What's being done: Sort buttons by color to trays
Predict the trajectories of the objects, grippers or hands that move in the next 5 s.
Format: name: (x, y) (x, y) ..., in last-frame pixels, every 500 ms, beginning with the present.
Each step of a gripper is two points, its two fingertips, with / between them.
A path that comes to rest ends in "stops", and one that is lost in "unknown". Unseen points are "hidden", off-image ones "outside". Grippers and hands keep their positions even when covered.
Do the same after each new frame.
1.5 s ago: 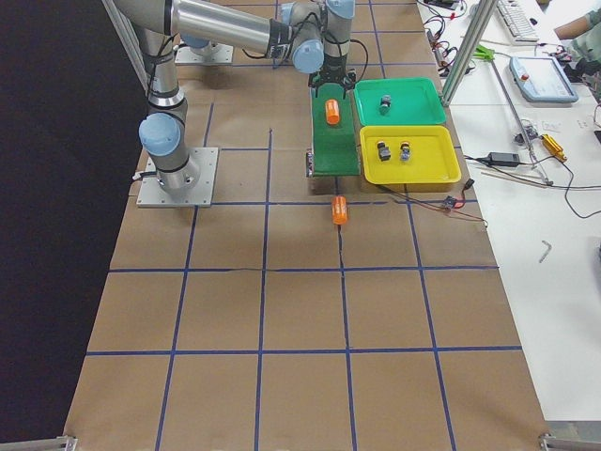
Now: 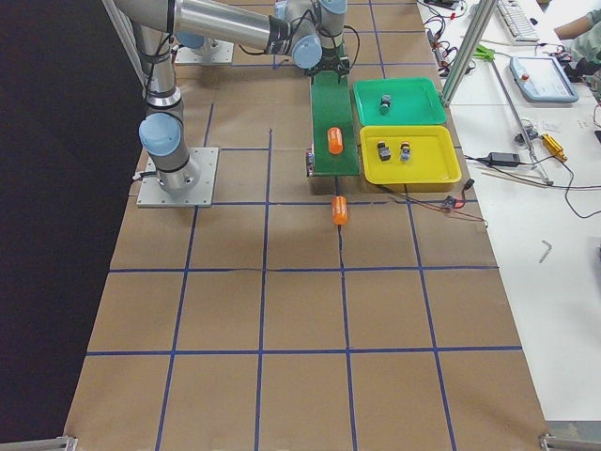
orange cylinder: (334, 140) (336, 151) (337, 165) (332, 177) (318, 183) (303, 189) (295, 191) (290, 189) (286, 188) stops
green push button: hidden hidden hidden (328, 83) (329, 91) (329, 100) (338, 100) (352, 94) (366, 88) (401, 86) (403, 98)
robot's left gripper: (321, 8)/(313, 19) outside/(314, 0) outside stops
robot's right gripper: (313, 83)/(337, 82) (318, 83)/(342, 83) (323, 78)/(346, 79) (320, 77)/(342, 78) (320, 89)/(342, 89) (321, 103)/(341, 104) (326, 111)/(340, 111) (337, 114)/(345, 113) (361, 93)/(370, 91) (397, 88)/(406, 86) (404, 96)/(413, 95)

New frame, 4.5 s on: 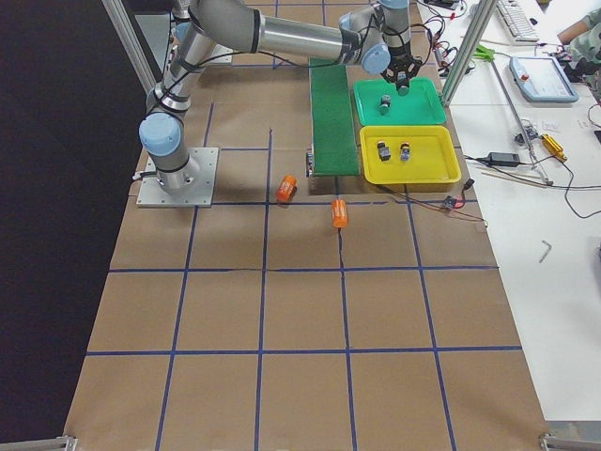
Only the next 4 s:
green push button: (402, 86) (403, 99) stops
robot's right gripper: (398, 89)/(407, 87) (404, 96)/(413, 94) (385, 84)/(409, 84) (364, 73)/(385, 84) (340, 70)/(348, 88) (323, 57)/(323, 75) (312, 56)/(311, 75) stops

